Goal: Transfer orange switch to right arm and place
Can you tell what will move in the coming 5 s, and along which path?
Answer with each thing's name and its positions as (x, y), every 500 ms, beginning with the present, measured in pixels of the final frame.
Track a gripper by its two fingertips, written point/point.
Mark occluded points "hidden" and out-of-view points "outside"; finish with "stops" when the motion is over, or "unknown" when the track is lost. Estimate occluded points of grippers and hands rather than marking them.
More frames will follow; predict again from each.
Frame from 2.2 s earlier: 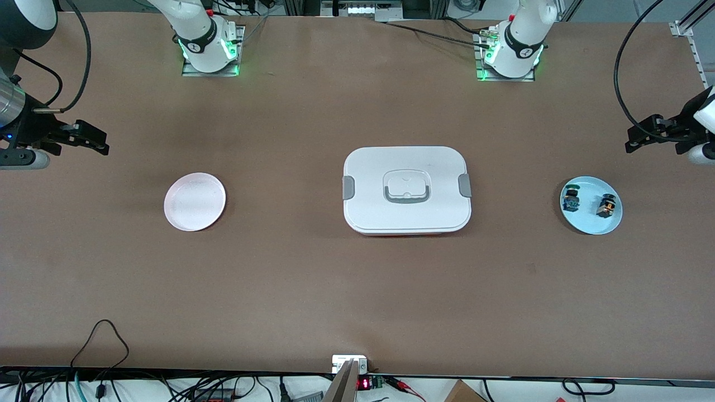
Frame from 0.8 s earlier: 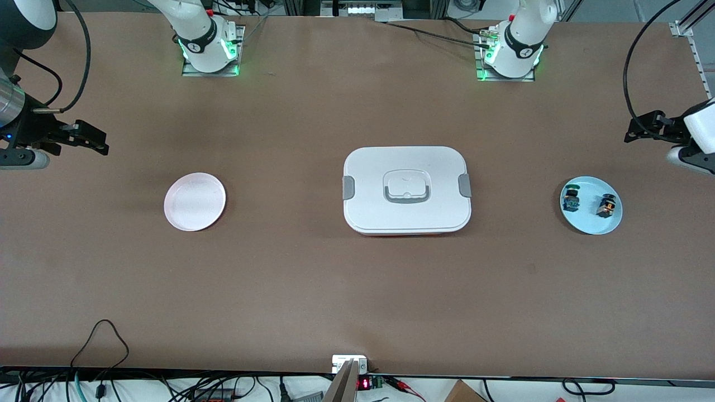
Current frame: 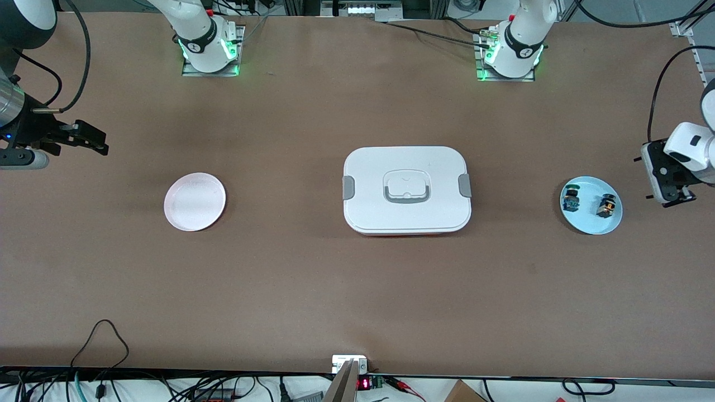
orange and black switch: (607, 205) (607, 205) (607, 205) (607, 205) (607, 206) (607, 208) (608, 209) (613, 212) (590, 211) (539, 189) (485, 164)
robot's left gripper: (638, 162)/(649, 196) (627, 185)/(627, 215) (621, 193)/(616, 219) (612, 195)/(608, 220) (610, 195)/(606, 220) (609, 196)/(605, 221) (610, 203)/(606, 221) (614, 204)/(611, 223) (591, 202)/(587, 223) (543, 175)/(538, 200) (486, 148)/(481, 177)
robot's right gripper: (59, 149)/(103, 149) (59, 149)/(103, 149) (59, 150)/(103, 150) (59, 151)/(103, 151) (59, 151)/(103, 151) (59, 151)/(103, 151) (59, 151)/(103, 151) (59, 151)/(103, 152) (57, 151)/(101, 152) (60, 146)/(104, 146) (108, 151)/(142, 145)

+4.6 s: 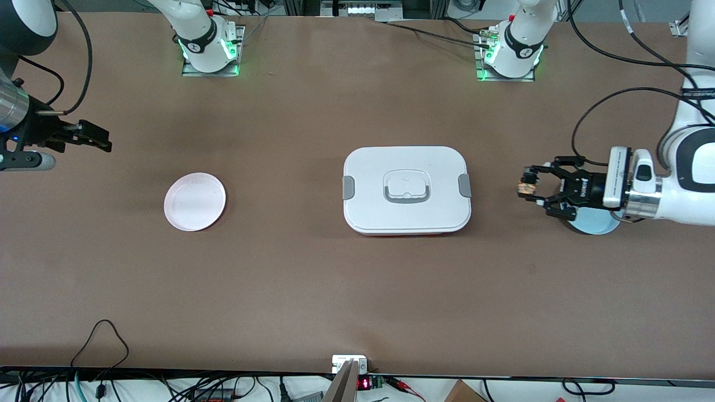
orange and black switch: (527, 183) (472, 158) (413, 124) (390, 112) (378, 106) stops
robot's left gripper: (529, 169)/(524, 195) (472, 140)/(468, 170) (413, 107)/(411, 138) (378, 92)/(377, 124) stops
robot's right gripper: (64, 146)/(107, 146) (123, 151)/(155, 143) (200, 136)/(221, 120) (269, 123)/(281, 101) (333, 126)/(338, 110) (376, 112)/(383, 100) (375, 114)/(381, 106) (382, 109)/(385, 101) (383, 109)/(387, 100) (385, 111)/(389, 102) (389, 107)/(391, 102)

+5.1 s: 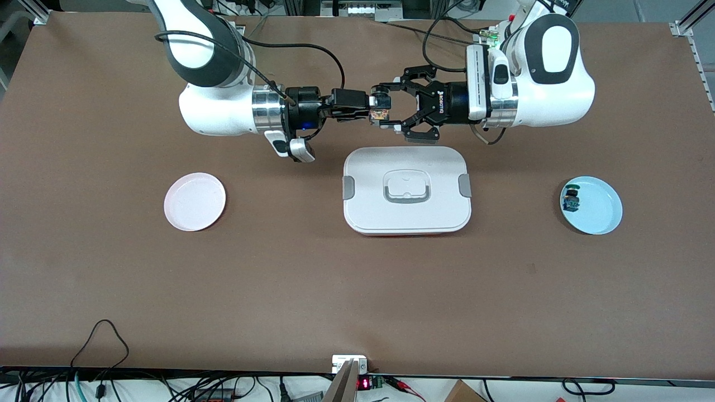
orange and black switch: (380, 106) (376, 107) (351, 112) (326, 118) (294, 121) (257, 124) (217, 132) (163, 140) (145, 152) (148, 163) (150, 174)
robot's left gripper: (379, 90)/(379, 123) (393, 89)/(395, 134) (482, 103)/(484, 149) (552, 102)/(553, 146) (576, 110)/(571, 153) (583, 139)/(581, 182) (641, 175)/(662, 219) (675, 168)/(709, 209) (690, 158)/outside (668, 117)/outside (626, 146)/(674, 149)
robot's right gripper: (389, 107)/(391, 102) (389, 106)/(391, 101) (385, 107)/(386, 101) (348, 117)/(349, 110) (305, 122)/(306, 115) (262, 123)/(266, 117) (217, 132)/(225, 127) (160, 141)/(170, 134) (139, 154)/(148, 143) (137, 171)/(142, 158) (144, 181)/(147, 168)

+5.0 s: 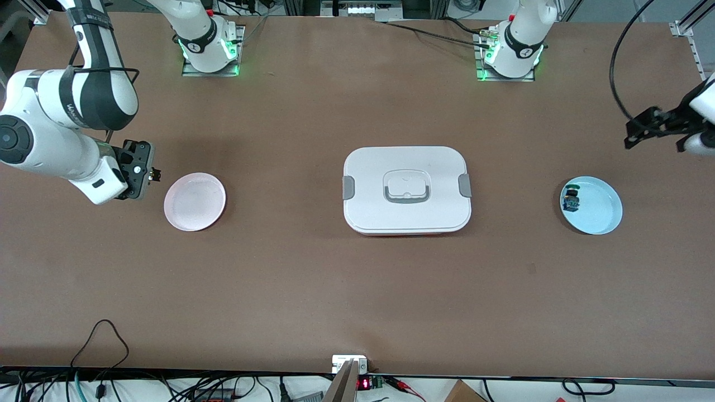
orange and black switch: (150, 173) (156, 181) (170, 185) (185, 190) (190, 192) stops
robot's left gripper: (629, 143)/(677, 147) (627, 152)/(672, 154) (628, 153)/(674, 155) (613, 158)/(660, 163) (608, 171)/(654, 176) (597, 171)/(641, 176) (581, 170)/(625, 177) (581, 171)/(625, 175) (588, 164)/(633, 167) stops
robot's right gripper: (144, 180)/(147, 168) (150, 190)/(153, 177) (163, 195)/(165, 184) (181, 199)/(183, 187) (188, 198)/(189, 187) (188, 199)/(190, 189) (191, 202)/(193, 192) (190, 206)/(193, 187) (164, 211)/(171, 182) (126, 198)/(147, 164) (127, 164)/(162, 147)

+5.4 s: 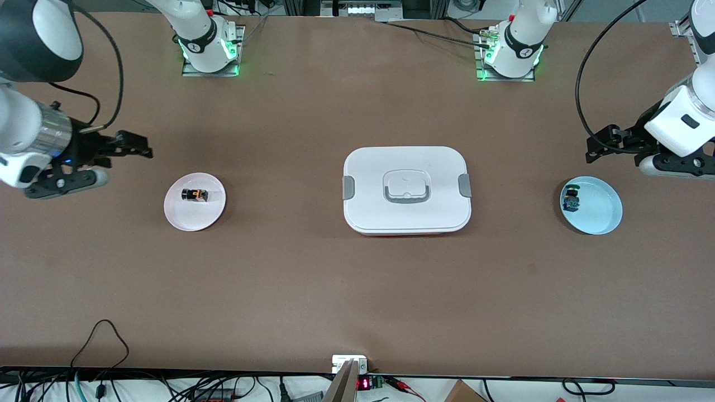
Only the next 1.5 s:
robot's right gripper: (112, 160)/(150, 151) (65, 161)/(106, 163) (67, 160)/(108, 161) (53, 142)/(96, 143)

